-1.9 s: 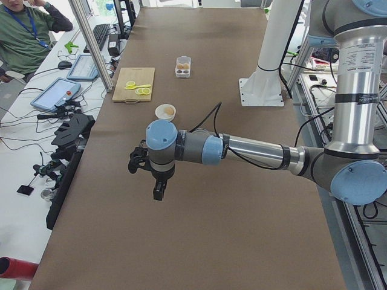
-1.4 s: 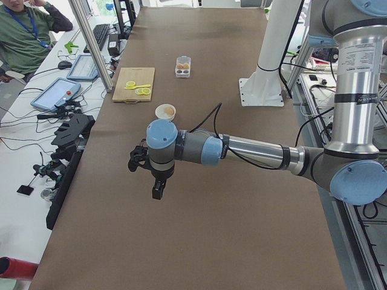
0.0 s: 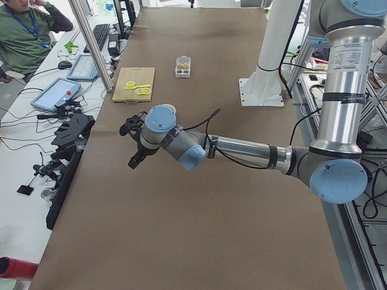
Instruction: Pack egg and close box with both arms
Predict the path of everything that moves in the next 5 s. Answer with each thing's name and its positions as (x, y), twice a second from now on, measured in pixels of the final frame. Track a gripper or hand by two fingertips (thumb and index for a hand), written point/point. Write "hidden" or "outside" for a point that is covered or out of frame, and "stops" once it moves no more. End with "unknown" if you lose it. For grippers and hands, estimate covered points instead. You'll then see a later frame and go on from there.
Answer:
hand on the left: (11, 78)/(8, 82) (11, 78)/(8, 82) (11, 78)/(8, 82) (11, 78)/(8, 82) (9, 78)/(7, 83) (6, 79)/(3, 84) (11, 79)/(8, 83) outside outside (3, 40)/(1, 43) (3, 40)/(1, 43)
robot's left gripper: (135, 165)/(149, 150) (139, 138)/(154, 127) (146, 120)/(159, 109) (152, 109)/(164, 99) (158, 107)/(169, 98) (161, 111)/(168, 104) (163, 113)/(170, 107) stops
robot's right gripper: (193, 10)/(191, 4) (190, 15)/(188, 10) (186, 22)/(186, 17) (184, 30)/(184, 25) (182, 36)/(183, 30) stops

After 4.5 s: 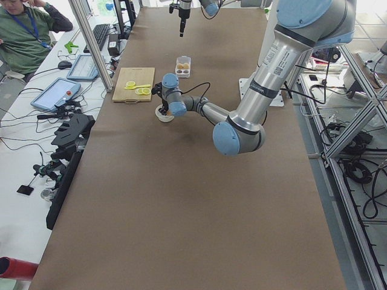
brown egg: (166, 112) (162, 108) (157, 105) (155, 101) (155, 97) (161, 89) (166, 82) (170, 76) (175, 71) (178, 68) (179, 69)
hand on the left: (3, 40)/(1, 43) (3, 40)/(1, 43) (4, 39)/(1, 42) (5, 46)/(3, 49) (6, 59)/(7, 63) (6, 72)/(7, 77) (6, 79)/(6, 83) (8, 79)/(5, 83) stops
hand on the right: (31, 6)/(27, 2) (31, 6)/(27, 2) (31, 6)/(27, 2) (31, 6)/(26, 2) (30, 7)/(25, 2) (28, 30)/(22, 30) (25, 48)/(19, 52) (21, 59)/(17, 63) (18, 69)/(15, 74) (16, 75)/(14, 80) (16, 74)/(14, 80)
robot's left gripper: (165, 114)/(171, 109) (165, 113)/(170, 109) (159, 107)/(164, 103) (157, 103)/(162, 98) (158, 99)/(163, 94) (162, 90)/(166, 85) (168, 82)/(172, 77) (170, 76)/(175, 72) (173, 70)/(177, 66) (179, 69)/(183, 65) (180, 69)/(184, 65)
robot's right gripper: (182, 38)/(183, 32) (182, 38)/(183, 32) (182, 38)/(183, 32) (181, 38)/(183, 32) (180, 36)/(181, 30) (180, 35)/(180, 28) (179, 34)/(179, 28) (180, 31)/(180, 25) stops

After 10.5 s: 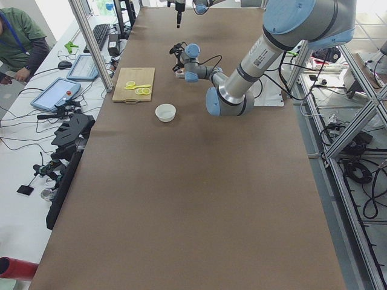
hand on the right: (16, 74)/(14, 79) (16, 74)/(14, 79) (16, 74)/(14, 79) (16, 74)/(14, 79) (16, 74)/(14, 79) (16, 74)/(14, 79) (16, 74)/(14, 79) (16, 74)/(14, 79) (17, 74)/(14, 79) (26, 63)/(26, 68) outside
robot's left gripper: (174, 71)/(180, 66) (177, 73)/(177, 73) (187, 77)/(187, 77) (184, 76)/(184, 76) stops
robot's right gripper: (179, 29)/(180, 25) (179, 29)/(180, 25) (180, 29)/(182, 26) (180, 29)/(182, 26) (182, 34)/(185, 33) (183, 40)/(185, 40) (184, 46)/(186, 47) (183, 50)/(185, 51) (183, 53)/(185, 54) (183, 56)/(184, 56) (183, 57)/(184, 57)

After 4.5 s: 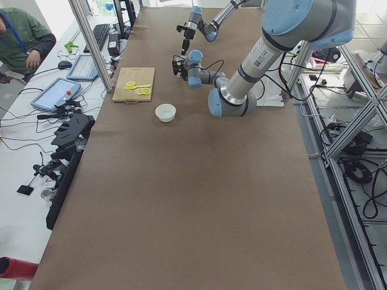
hand on the right: (27, 62)/(27, 68) outside outside outside outside outside (51, 36)/(57, 40) stops

